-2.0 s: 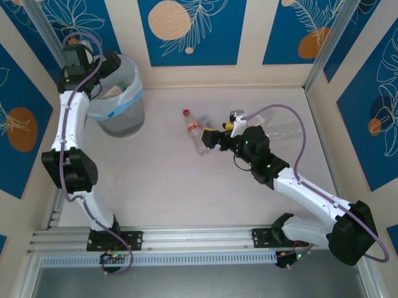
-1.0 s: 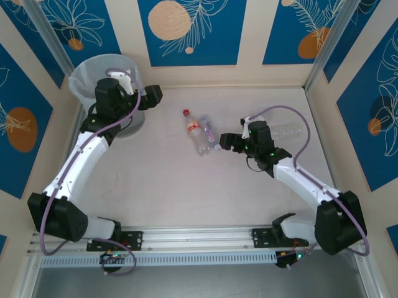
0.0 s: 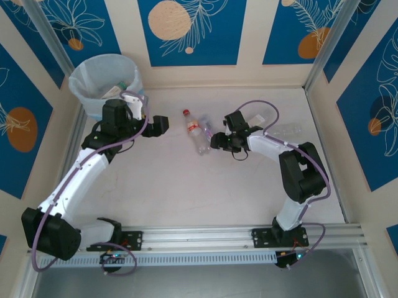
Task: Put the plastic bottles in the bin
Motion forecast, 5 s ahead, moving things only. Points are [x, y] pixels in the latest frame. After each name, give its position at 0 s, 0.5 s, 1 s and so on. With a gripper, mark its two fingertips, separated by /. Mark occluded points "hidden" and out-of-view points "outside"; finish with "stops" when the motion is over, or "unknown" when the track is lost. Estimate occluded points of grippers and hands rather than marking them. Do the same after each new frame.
clear bottle with purple label: [210, 132] [210, 132] [210, 132] [210, 131] [206, 124] [202, 116] [194, 114] [185, 116] [182, 117] [179, 117] [177, 117]
robot's left gripper: [148, 118]/[168, 120] [147, 119]/[167, 120] [147, 119]/[167, 120] [147, 119]/[166, 120] [146, 119]/[166, 120] [155, 120]/[172, 120] [172, 113]/[183, 112] [178, 110]/[186, 110] [179, 111]/[185, 111] stops
robot's right gripper: [214, 144]/[225, 146] [212, 146]/[222, 147] [211, 146]/[220, 146] [212, 146]/[219, 146] [213, 146]/[219, 146] [211, 136]/[216, 136] [199, 134]/[203, 132] [192, 137]/[195, 134] [188, 140]/[191, 137] [188, 141]/[191, 138] [187, 140]/[196, 134]

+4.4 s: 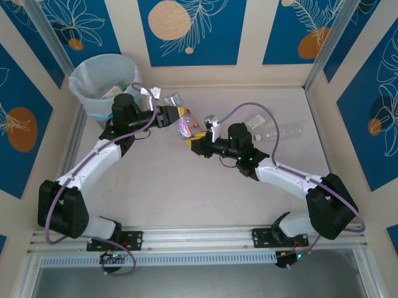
clear bottle with purple label: [180, 117] [178, 117] [175, 116] [166, 108] [145, 89] [119, 69] [102, 65] [106, 85] [114, 79] stops
robot's left gripper: [180, 111]/[184, 111] [178, 112]/[183, 112] [177, 113]/[182, 113] [167, 103]/[175, 104] [141, 86]/[152, 86] [107, 56]/[121, 54] [94, 64]/[107, 61] [103, 79]/[115, 74] [98, 78]/[119, 71] [101, 76]/[121, 68] [107, 70]/[126, 61]
robot's right gripper: [188, 141]/[191, 138] [187, 141]/[194, 135] [191, 137]/[206, 126] [202, 132]/[219, 122] [214, 126]/[232, 118] [215, 127]/[233, 122] [211, 132]/[227, 125] [209, 134]/[224, 127] [208, 134]/[223, 127] [208, 132]/[223, 127] [209, 131]/[225, 128]

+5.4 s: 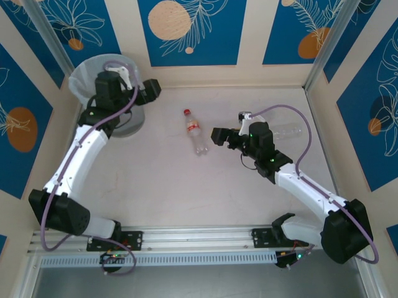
cola bottle with red cap: [196, 133] [196, 133] [196, 133] [196, 133] [195, 133] [194, 133] [192, 129] [188, 122] [177, 106] [157, 87] [125, 77]
robot's left gripper: [136, 90]/[157, 84] [156, 124]/[178, 120] [176, 136]/[197, 135] [184, 143]/[204, 140] [189, 145]/[205, 142] [189, 147]/[203, 146] [186, 146]/[197, 146] [185, 140]/[196, 139] [175, 123]/[187, 122] [156, 107]/[169, 106] [128, 105]/[141, 102]
robot's right gripper: [214, 129]/[232, 130] [227, 126]/[244, 131] [222, 136]/[240, 136] [220, 136]/[237, 136] [219, 137]/[236, 137] [217, 139]/[234, 138] [217, 139]/[234, 138] [217, 137]/[234, 136] [218, 132]/[235, 130] stops

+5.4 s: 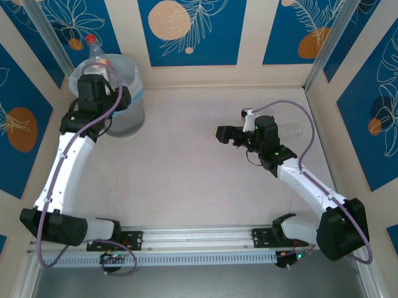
cola bottle with red cap: [106, 69] [82, 53] [85, 58] [97, 69] [106, 78] stops
robot's left gripper: [110, 96]/[124, 93] [90, 75]/[103, 70] [91, 79]/[103, 74] [88, 83]/[109, 73] [102, 85]/[122, 73] [160, 107]/[178, 104] [167, 133]/[183, 128] [165, 131]/[182, 128] stops
robot's right gripper: [218, 129]/[234, 129] [218, 129]/[234, 129] [219, 130]/[236, 130] [220, 130]/[237, 130] [232, 128]/[250, 133] [268, 130]/[282, 144] [262, 132]/[270, 144] [255, 134]/[260, 145] [259, 137]/[263, 147] [261, 141]/[264, 147] [268, 144]/[270, 150]

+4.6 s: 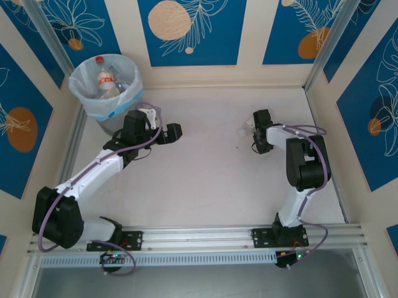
unlabelled clear bottle with white cap: [281, 133] [288, 130] [268, 106] [228, 103] [196, 106] [188, 110] [184, 113] [184, 113] [181, 112] [165, 100] [138, 77]
robot's left gripper: [163, 132]/[180, 129] [164, 132]/[180, 129] [164, 133]/[181, 127] [178, 122]/[191, 117] [185, 110]/[196, 110] [184, 103]/[195, 105] [183, 100]/[192, 102] [184, 101]/[190, 101] [183, 101]/[189, 101] [166, 87]/[176, 88] [124, 62]/[136, 61]
robot's right gripper: [262, 141]/[264, 147] [268, 142]/[271, 148] [253, 127]/[258, 130] [226, 128]/[231, 127] [201, 134]/[205, 131] [194, 138]/[198, 135] [191, 141]/[195, 137] [191, 140]/[196, 136] [189, 139]/[204, 128] [198, 131]/[215, 121] [205, 127]/[224, 120]

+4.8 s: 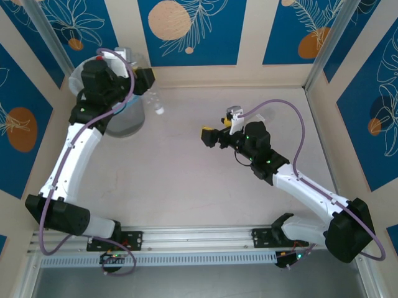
unlabelled clear bottle with white cap: [146, 83] [125, 69] [103, 55] [108, 62] [113, 69] [116, 71] [119, 72] [121, 74] stops
robot's left gripper: [142, 70]/[152, 71] [108, 54]/[120, 52] [94, 47]/[106, 44] [107, 68]/[118, 65] [108, 72]/[124, 66] [103, 67]/[123, 60] [100, 61]/[120, 51] [116, 73]/[132, 63] [111, 67]/[128, 57] [121, 86]/[138, 76] [150, 123]/[166, 116]
robot's right gripper: [203, 128]/[222, 120] [205, 129]/[224, 122] [205, 130]/[225, 124] [205, 131]/[225, 125] [205, 131]/[224, 125] [205, 131]/[224, 126] [204, 132]/[223, 127] [204, 133]/[224, 128] [223, 122]/[242, 124] [245, 121]/[261, 134] [245, 118]/[261, 132]

